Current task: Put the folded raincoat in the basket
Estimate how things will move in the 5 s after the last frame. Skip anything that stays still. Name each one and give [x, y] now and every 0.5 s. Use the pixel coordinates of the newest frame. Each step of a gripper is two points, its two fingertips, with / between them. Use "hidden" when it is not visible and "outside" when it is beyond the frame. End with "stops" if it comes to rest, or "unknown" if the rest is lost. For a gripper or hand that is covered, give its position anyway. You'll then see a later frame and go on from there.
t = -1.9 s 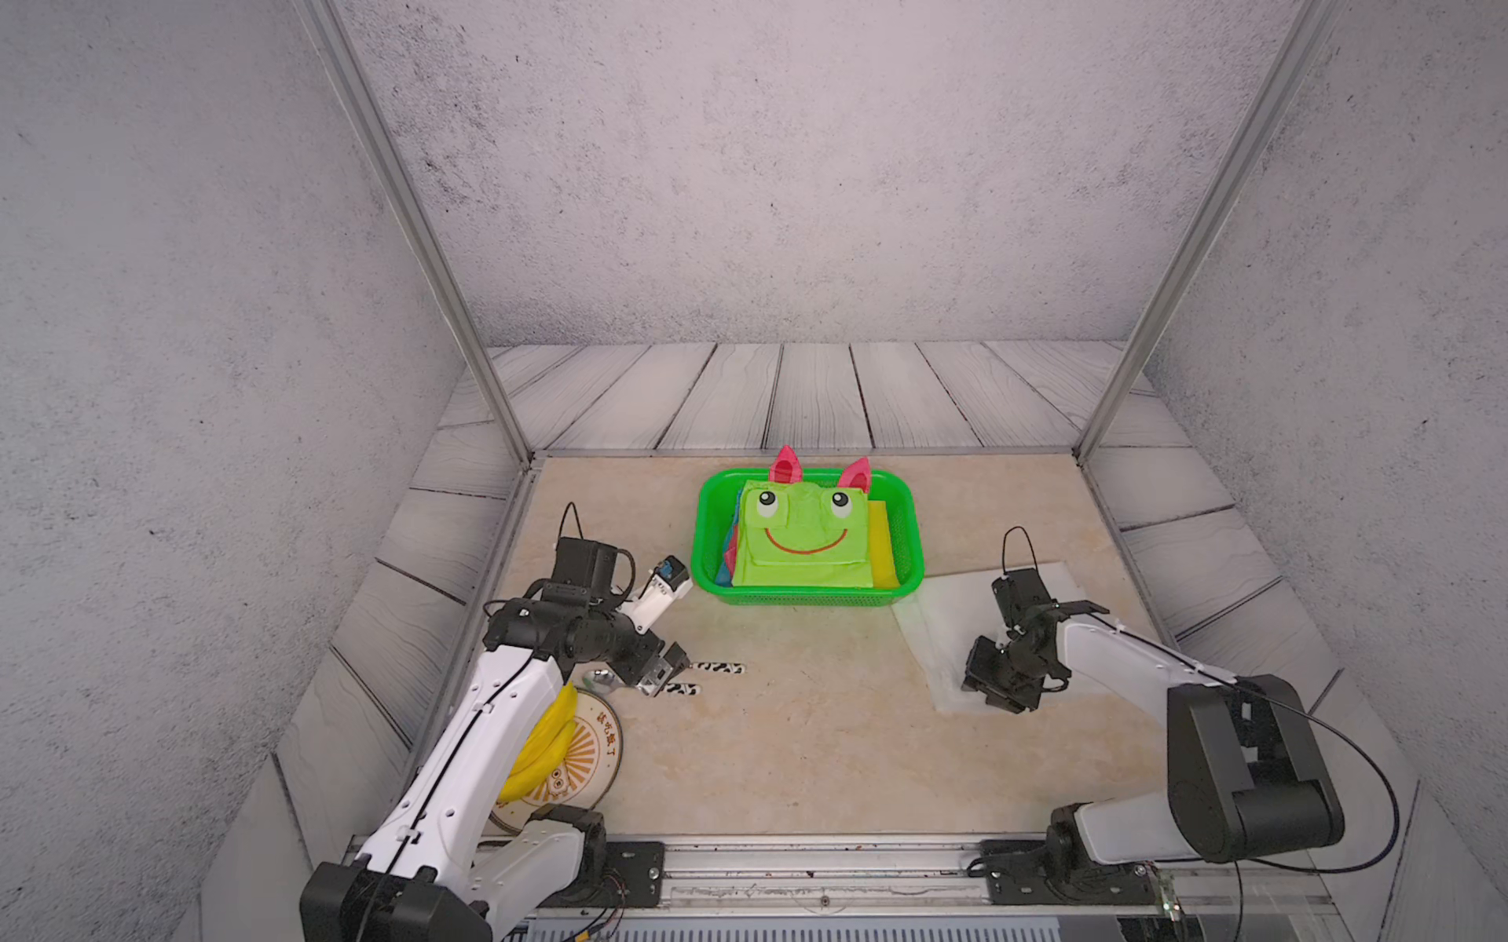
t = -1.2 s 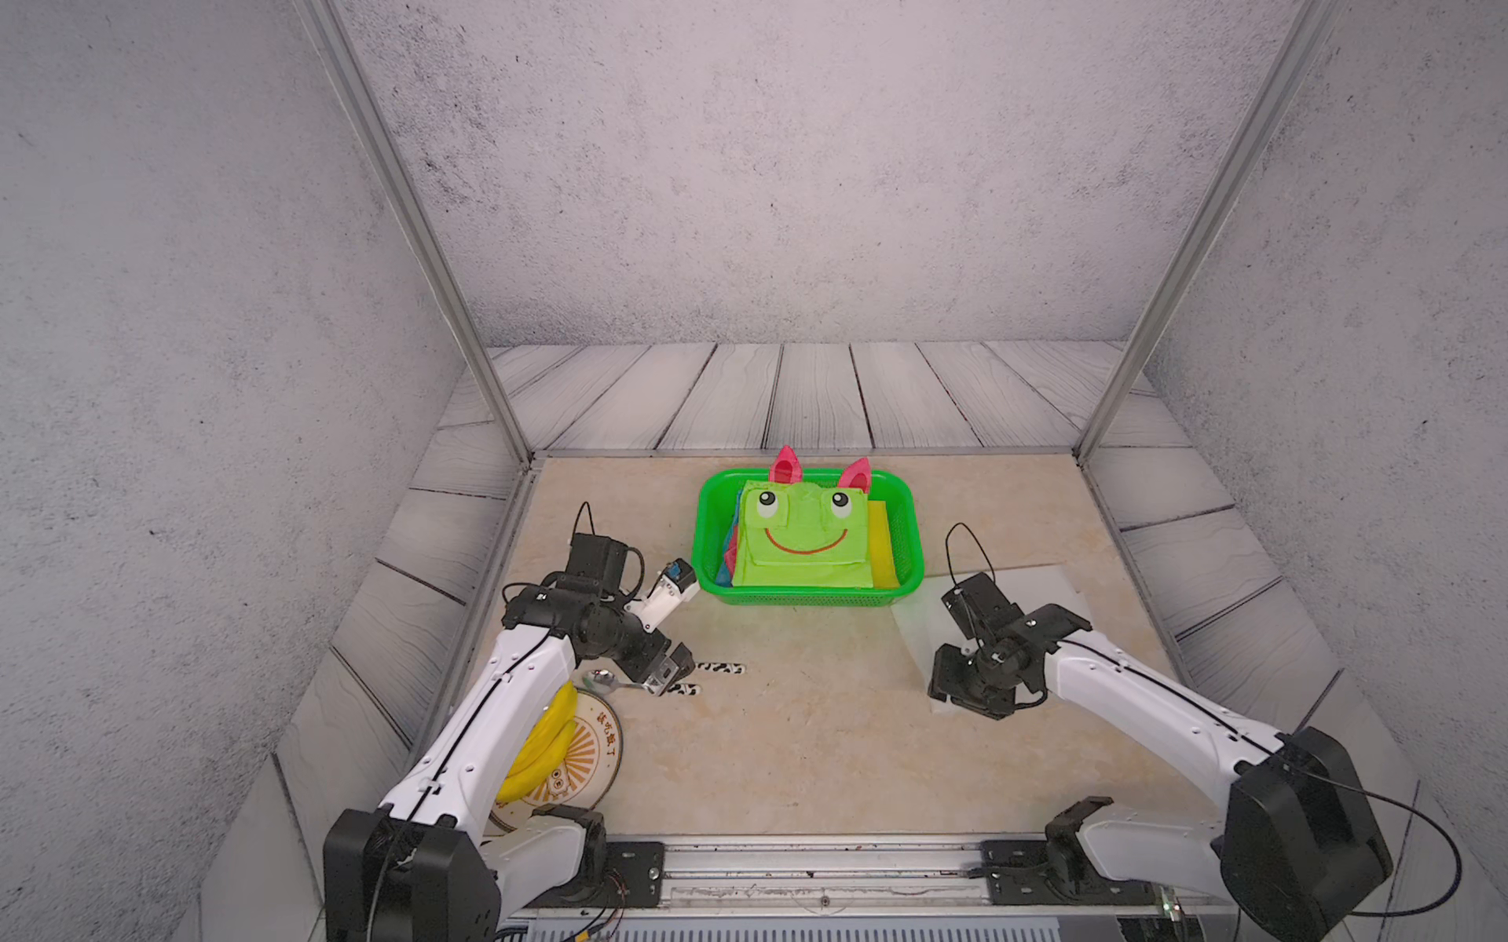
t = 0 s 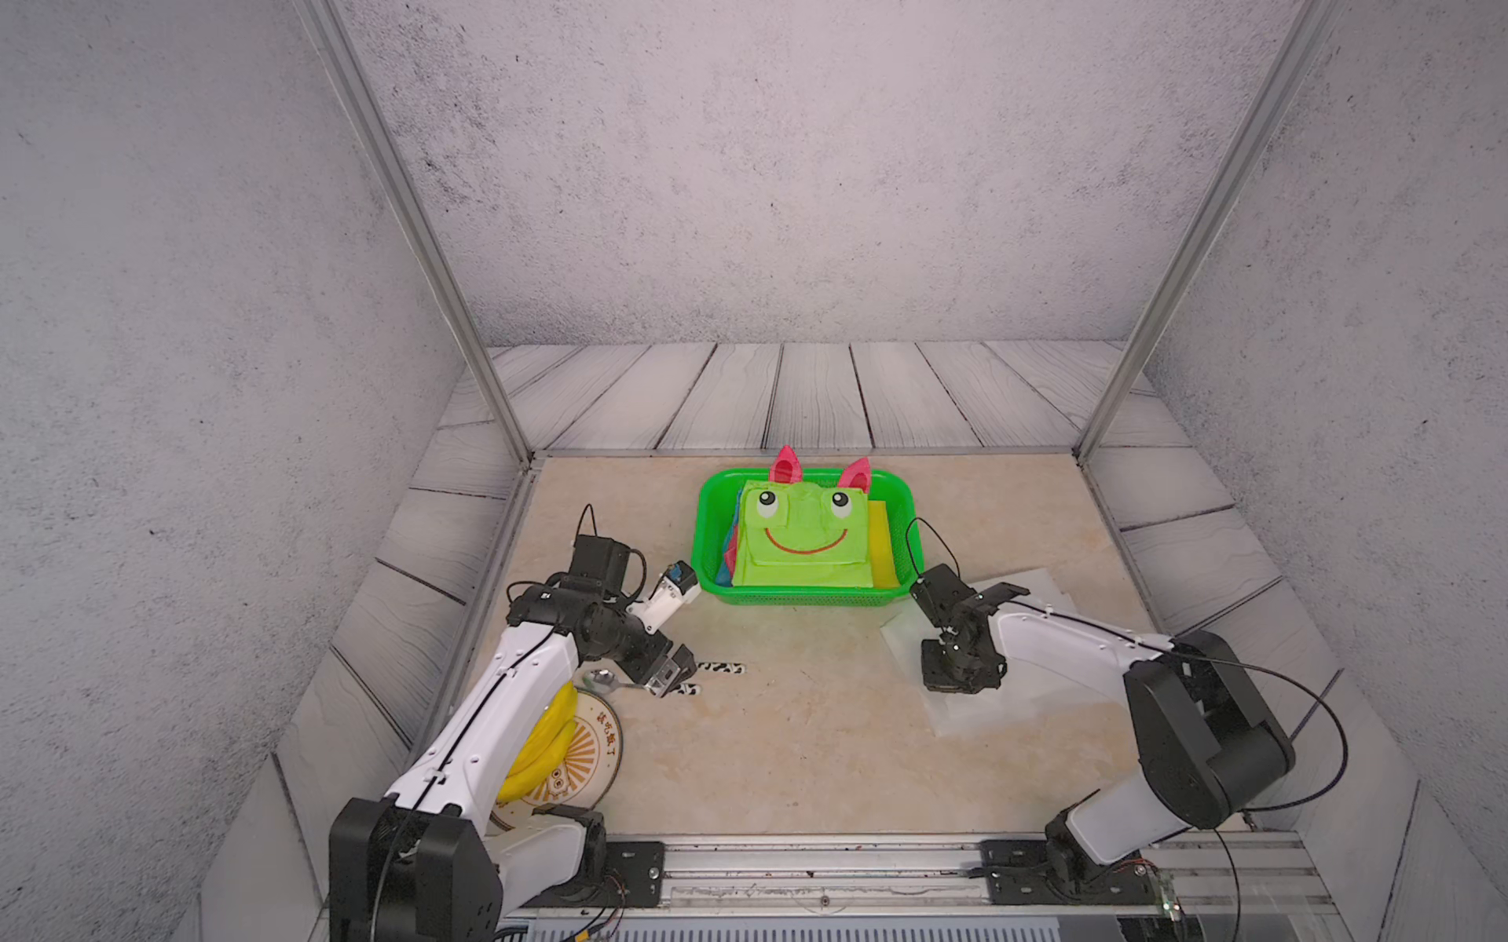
folded white raincoat: [997, 652] [933, 692] [886, 702] [886, 702] [883, 701] [875, 698] [867, 696] [860, 678] [848, 596] [818, 509] [812, 519]
robot's left gripper: [650, 632]/[692, 672] [670, 643]/[705, 679] [686, 631]/[723, 660] [746, 656]/[783, 683] [774, 675]/[811, 690] [792, 680]/[821, 688] [799, 688]/[804, 690] [793, 669]/[795, 669] [771, 594]/[772, 595] [740, 517]/[742, 518] [744, 516]/[745, 517]
robot's right gripper: [943, 683]/[947, 684] [867, 717]/[871, 718] [788, 707]/[815, 709] [920, 672]/[961, 684] [951, 681]/[994, 710] [925, 693]/[947, 711] [920, 703]/[927, 709] [920, 681]/[921, 681] [920, 603]/[920, 603] [890, 506]/[891, 506] [866, 510]/[866, 510]

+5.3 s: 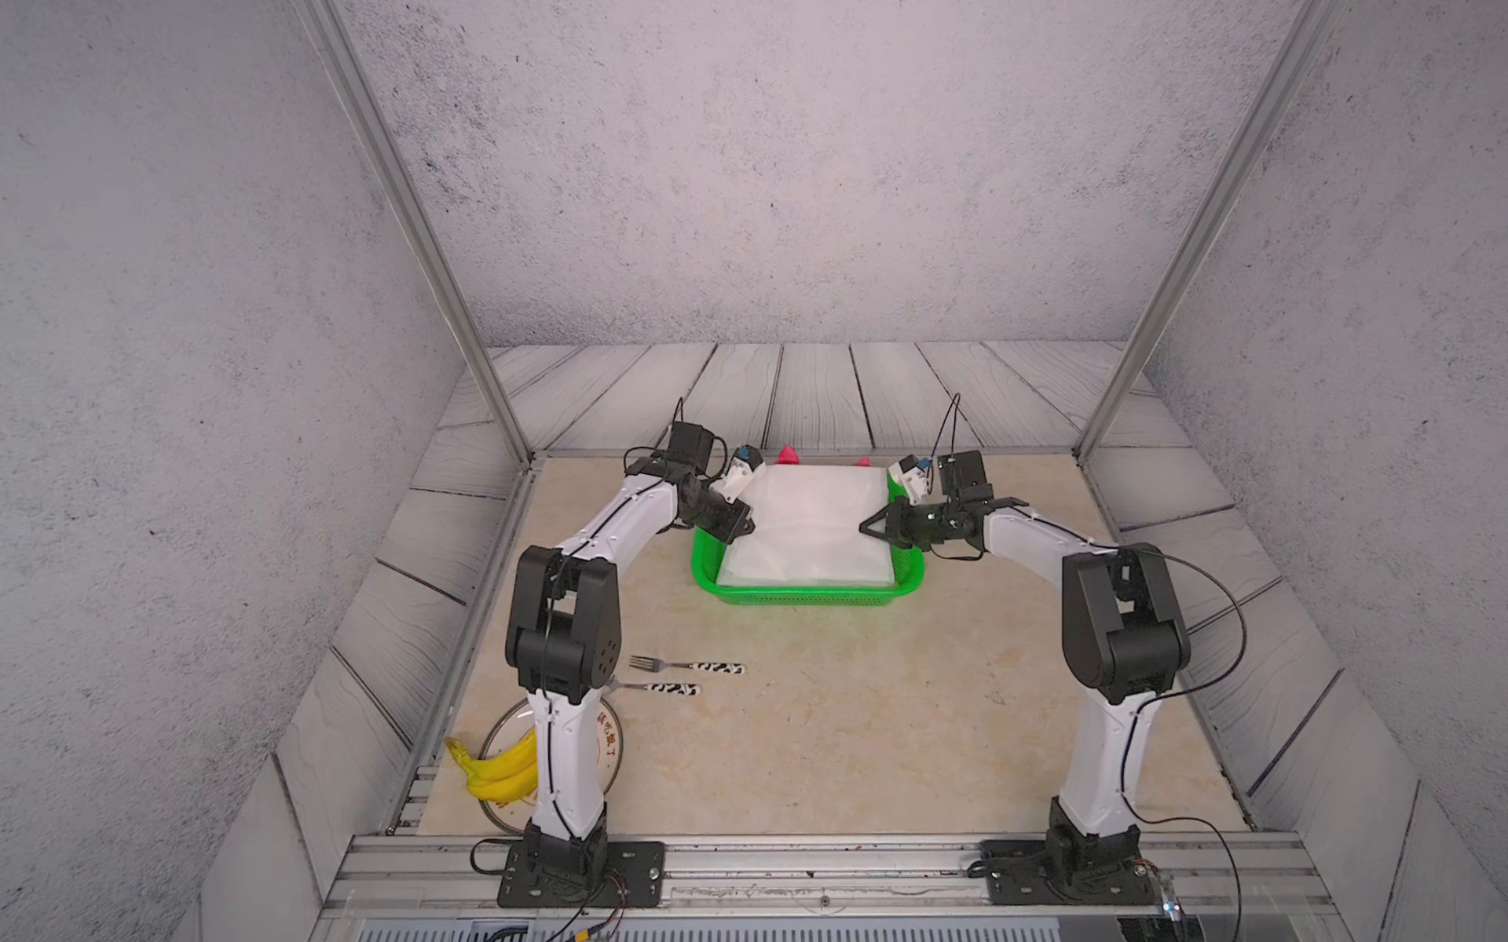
robot's left gripper: [748, 527]/[750, 528] [727, 529]/[741, 535] [699, 487]/[727, 499] [743, 514]/[762, 516] [741, 528]/[760, 530] [685, 490]/[718, 502] [592, 545]/[652, 564] [597, 583]/[654, 592] [592, 575]/[649, 578] stops
robot's right gripper: [861, 525]/[861, 525] [862, 528]/[870, 532] [888, 516]/[903, 520] [823, 514]/[831, 521] [829, 531]/[837, 540] [877, 492]/[906, 501] [982, 577]/[1047, 575] [992, 608]/[1055, 618] [988, 579]/[1047, 584] stops

